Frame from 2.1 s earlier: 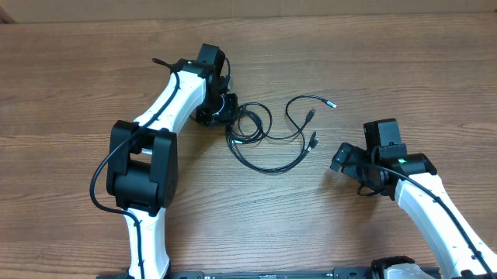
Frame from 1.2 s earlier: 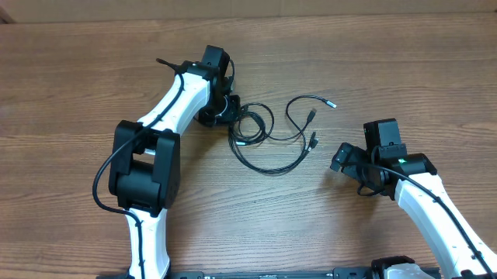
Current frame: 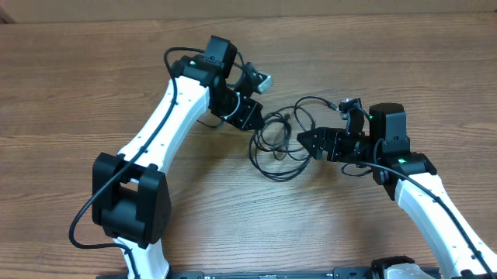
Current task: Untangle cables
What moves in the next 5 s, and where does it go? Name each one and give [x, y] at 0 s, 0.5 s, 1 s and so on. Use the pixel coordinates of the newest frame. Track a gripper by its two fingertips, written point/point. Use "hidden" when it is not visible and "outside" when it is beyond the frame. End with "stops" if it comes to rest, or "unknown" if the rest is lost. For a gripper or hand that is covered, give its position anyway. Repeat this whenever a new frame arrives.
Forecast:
tangled black cables: [283, 139] [300, 146] [311, 152] [316, 157] [308, 157] stops
robot's left gripper: [265, 126]/[265, 126] [286, 131]/[287, 131] [294, 131]/[295, 131] [288, 127]/[288, 127] [278, 124]/[278, 124] [276, 125]/[276, 125] [270, 129]/[272, 130] [269, 126]/[275, 129] [276, 129]/[281, 132] [274, 126]/[281, 130] [276, 131]/[278, 133]
robot's right gripper: [300, 138]/[322, 137] [308, 145]/[329, 147] [330, 153]/[330, 153] [362, 165]/[366, 168] [323, 156]/[346, 159] [320, 146]/[343, 147] [320, 151]/[343, 152] stops

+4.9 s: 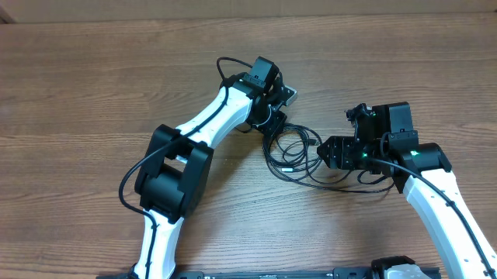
tangled black cables: [304, 158] [305, 159] [307, 161] [311, 158] [316, 159] [319, 161] [320, 160] [316, 161] [315, 161] [313, 159] [318, 155]
robot's left gripper: [275, 129]/[280, 131] [277, 132]/[277, 132] [281, 137]/[281, 137] [291, 125]/[291, 125] [297, 135]/[297, 135] [301, 134]/[301, 134] [304, 137]/[304, 137] [303, 136]/[303, 136] [303, 136]/[303, 136] [296, 133]/[296, 133] [305, 128]/[305, 128]
robot's right gripper: [320, 151]/[343, 152] [320, 151]/[343, 152] [320, 151]/[343, 152] [319, 142]/[343, 142] [319, 136]/[341, 133] [311, 146]/[334, 136] [315, 137]/[331, 130] [316, 141]/[319, 140] [319, 147]/[319, 147] [321, 149]/[325, 149] [305, 139]/[309, 145]

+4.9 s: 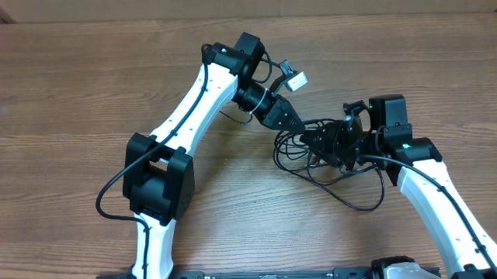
tangled black cables: [318, 155] [319, 154] [319, 152] [318, 151] [318, 148] [318, 145] [318, 142] [316, 141] [314, 141] [313, 140] [306, 142]
robot's left gripper: [304, 128]/[304, 128] [306, 127]/[306, 127] [304, 127]/[304, 127] [303, 126]/[304, 126] [297, 121]/[297, 121] [300, 115]/[300, 115] [300, 115]/[300, 115] [300, 115]/[300, 115] [300, 115]/[300, 115] [300, 115]/[300, 115] [290, 119]/[290, 119]
robot's right gripper: [303, 140]/[309, 147] [305, 130]/[309, 138] [303, 130]/[306, 138] [305, 125]/[308, 132] [303, 115]/[306, 122] [305, 119]/[309, 126] [302, 116]/[305, 123] [307, 114]/[311, 121] [294, 113]/[299, 121] [294, 108]/[295, 111] [292, 113]/[292, 113]

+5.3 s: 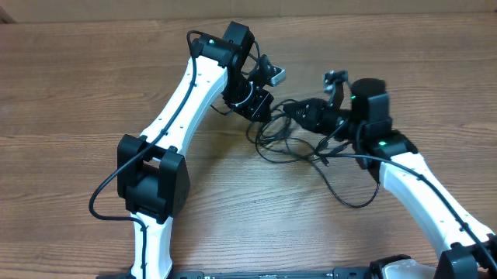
tangled black cables: [299, 146] [289, 146] [293, 148] [298, 150] [301, 151] [301, 151] [301, 151] [301, 153] [301, 153] [299, 154] [293, 153]
robot's left gripper: [267, 119]/[267, 119] [256, 118]/[256, 118] [278, 127]/[278, 127] [282, 128]/[282, 128] [276, 121]/[276, 122] [281, 123]/[281, 123] [289, 126]/[289, 126] [292, 126]/[292, 126] [291, 128]/[291, 128] [289, 126]/[289, 126] [277, 114]/[277, 114]
robot's right gripper: [287, 106]/[287, 106] [302, 116]/[304, 118] [294, 129]/[313, 122] [293, 139]/[311, 123] [298, 143]/[313, 132] [293, 146]/[311, 129] [293, 144]/[308, 128] [296, 140]/[307, 128] [296, 137]/[307, 125] [303, 144]/[303, 144] [293, 144]/[293, 144]

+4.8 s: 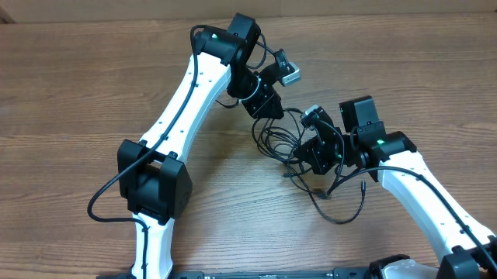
tangled black cables: [297, 156] [288, 148] [286, 149] [284, 150] [282, 150] [287, 146] [290, 145] [290, 143] [289, 143] [291, 141] [294, 139]
robot's left gripper: [281, 115]/[281, 115] [275, 115]/[275, 115] [272, 121]/[273, 121] [270, 125]/[271, 125] [273, 121]/[273, 121] [283, 111]/[283, 111] [290, 115]/[290, 115] [290, 114]/[290, 114] [289, 114]/[289, 114] [286, 113]/[287, 113] [293, 109]/[293, 110]
robot's right gripper: [297, 153]/[297, 153] [295, 128]/[295, 128] [306, 105]/[306, 105] [336, 104]/[352, 107] [298, 131]/[312, 138] [285, 125]/[294, 140] [288, 124]/[296, 138] [288, 113]/[295, 127] [289, 126]/[298, 138] [284, 122]/[293, 135] [283, 117]/[294, 139]

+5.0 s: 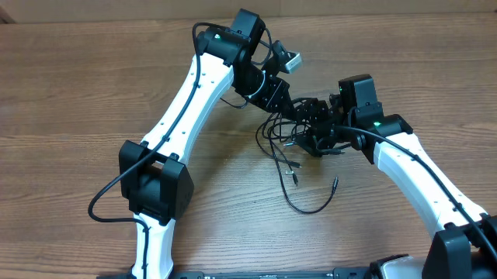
tangled black cables: [294, 139] [301, 135] [301, 139] [295, 127] [290, 111] [288, 97] [278, 87] [282, 94] [289, 102] [292, 100] [294, 98]
robot's left gripper: [293, 109]/[293, 110] [304, 105]/[304, 105] [293, 107]/[293, 107] [253, 101]/[253, 101] [257, 106]/[265, 107] [257, 103]/[266, 105] [218, 89]/[233, 89] [228, 88]/[252, 88] [266, 95]/[283, 111] [288, 89]/[294, 95] [290, 90]/[291, 91]
robot's right gripper: [283, 117]/[294, 139] [294, 112]/[300, 127] [298, 117]/[298, 117] [276, 122]/[276, 122] [278, 78]/[278, 78] [289, 60]/[289, 60] [304, 55]/[304, 55] [306, 70]/[306, 70] [302, 65]/[302, 65] stops

